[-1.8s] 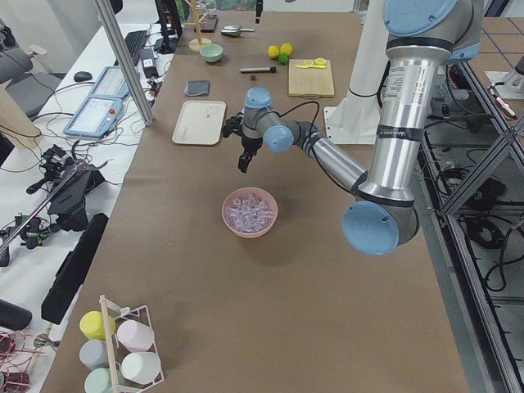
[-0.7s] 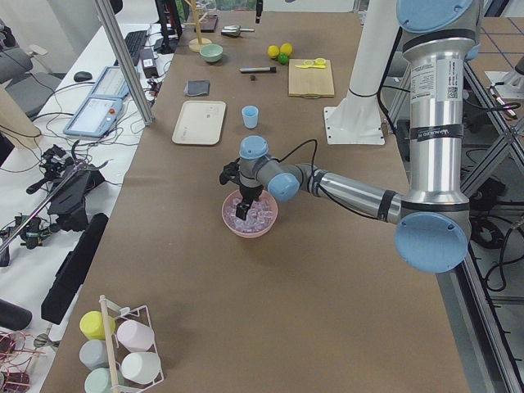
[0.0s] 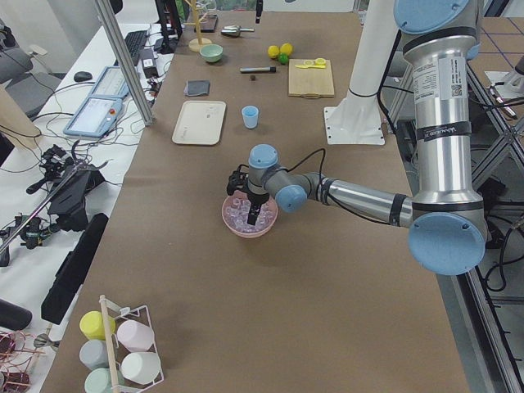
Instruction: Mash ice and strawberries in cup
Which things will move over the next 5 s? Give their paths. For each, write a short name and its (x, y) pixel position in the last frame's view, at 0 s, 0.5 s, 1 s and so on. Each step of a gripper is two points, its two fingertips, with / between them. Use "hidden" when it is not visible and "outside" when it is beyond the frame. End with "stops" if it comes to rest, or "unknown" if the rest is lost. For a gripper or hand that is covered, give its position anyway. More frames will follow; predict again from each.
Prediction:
clear ice cube: (269, 218) hidden hidden hidden (270, 219) (269, 217) (269, 217) (268, 215) (263, 210) (254, 199) (236, 166)
robot's left gripper: (252, 224)/(259, 205) (260, 222)/(264, 202) (266, 226)/(268, 209) (268, 222)/(270, 210) (270, 221)/(271, 209) (269, 219)/(271, 209) (269, 218)/(270, 210) (269, 215)/(270, 210) (269, 211)/(270, 205) (256, 200)/(258, 194) (238, 162)/(240, 157)

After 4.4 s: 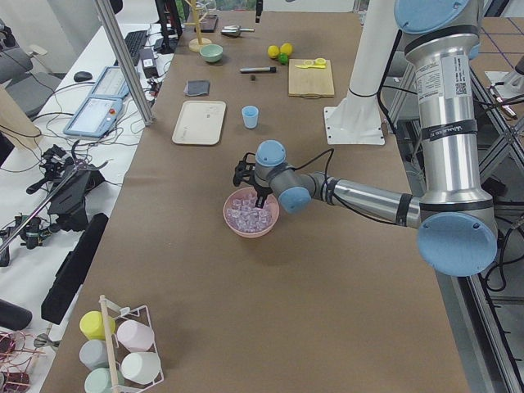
clear ice cube: (259, 206) (238, 172) (240, 149) (245, 126) (248, 114) hidden hidden hidden hidden hidden hidden
robot's left gripper: (261, 204)/(262, 199) (241, 170)/(243, 164) (240, 144)/(241, 139) (246, 123)/(246, 118) (246, 111)/(245, 106) (249, 110)/(248, 105) (253, 116)/(252, 102) (259, 124)/(261, 110) (248, 141)/(254, 127) (225, 188)/(237, 171) (219, 266)/(234, 241)
robot's right gripper: (258, 24)/(258, 18) (258, 24)/(258, 18) (258, 24)/(258, 18) (258, 24)/(258, 18) (258, 24)/(258, 18) (258, 24)/(258, 18) (258, 23)/(258, 18) (257, 24)/(256, 18) (255, 29)/(255, 24) (250, 45)/(252, 39) (247, 61)/(250, 53)

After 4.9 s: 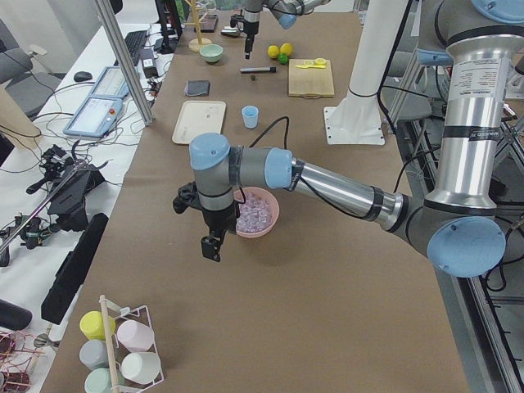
small red strawberry: (253, 78) (253, 78) (253, 78) (253, 78) (253, 78) (253, 78) (251, 79) (248, 81) (247, 87) (251, 100) (253, 109)
robot's left gripper: (216, 258)/(232, 234) (236, 300)/(248, 270) (241, 299)/(253, 270) (241, 299)/(254, 270) (243, 301)/(256, 272) (244, 303)/(258, 274) (244, 303)/(258, 274) (244, 302)/(257, 273) stops
robot's right gripper: (248, 59)/(250, 52) (244, 70)/(246, 61) (244, 75)/(246, 66) (248, 77)/(250, 69) (252, 80)/(252, 72) (253, 82)/(254, 75) (254, 82)/(254, 78) (249, 80)/(250, 76) (247, 90)/(247, 86) (250, 105)/(251, 101) (254, 113)/(255, 108)

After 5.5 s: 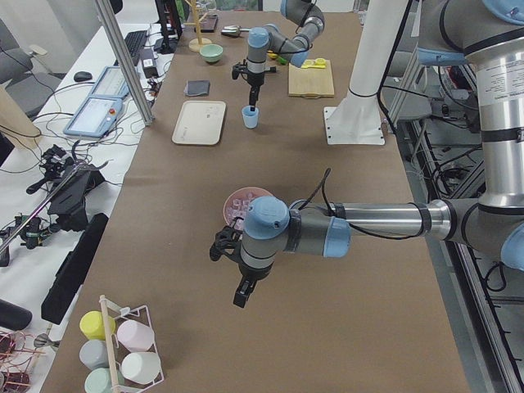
robot's left gripper: (242, 302)/(257, 273) (244, 305)/(258, 276) (249, 312)/(260, 282) (238, 296)/(246, 265) (235, 287)/(241, 256) stops
robot's right gripper: (252, 111)/(255, 101) (250, 96)/(254, 86) (248, 62)/(248, 52) (249, 54)/(247, 45) (253, 58)/(251, 49) (247, 66)/(246, 57) (247, 69)/(247, 60) (249, 71)/(249, 64) (250, 73)/(251, 67) (252, 74)/(252, 69) (252, 74)/(252, 71)

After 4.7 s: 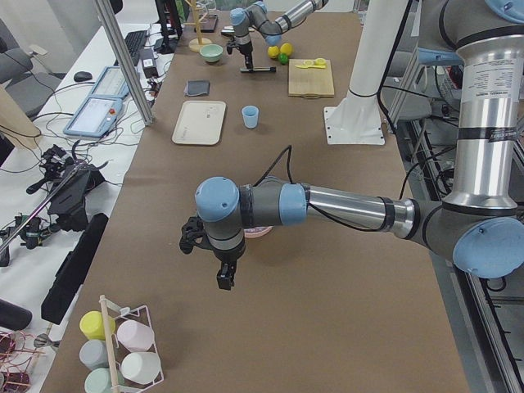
steel muddler with black tip: (258, 70) (255, 69) (252, 66) (250, 64) (251, 67) (253, 70) (254, 72) (247, 76) (236, 83) (237, 87) (243, 92)
robot's left gripper: (231, 284)/(239, 254) (232, 285)/(240, 255) (234, 288)/(241, 257) (239, 293)/(246, 261) (241, 294)/(247, 262) (246, 297)/(251, 266) (255, 303)/(260, 271) (264, 309)/(267, 277) stops
robot's right gripper: (252, 74)/(252, 70) (251, 74)/(251, 72) (245, 69)/(245, 66) (242, 61)/(241, 58) (241, 62)/(239, 59) (247, 69)/(245, 67) (251, 70)/(249, 68) (238, 65)/(236, 62) (228, 76)/(226, 73) (236, 87)/(234, 85) (240, 91)/(238, 88)

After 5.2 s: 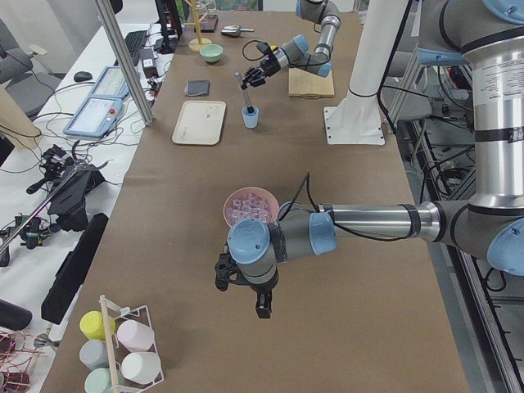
steel muddler with black tip: (245, 93) (245, 94) (245, 93) (242, 85) (239, 76) (238, 62) (238, 47) (251, 51) (255, 56) (258, 62) (260, 67)
robot's right gripper: (240, 88)/(238, 86) (239, 78)/(237, 76) (240, 89)/(238, 87) (240, 90)/(238, 87) (235, 76)/(233, 73) (229, 55)/(228, 54) (229, 43)/(229, 42) (244, 52)/(244, 50) (252, 60)/(252, 57) (255, 68)/(255, 66) (254, 71)/(254, 68)

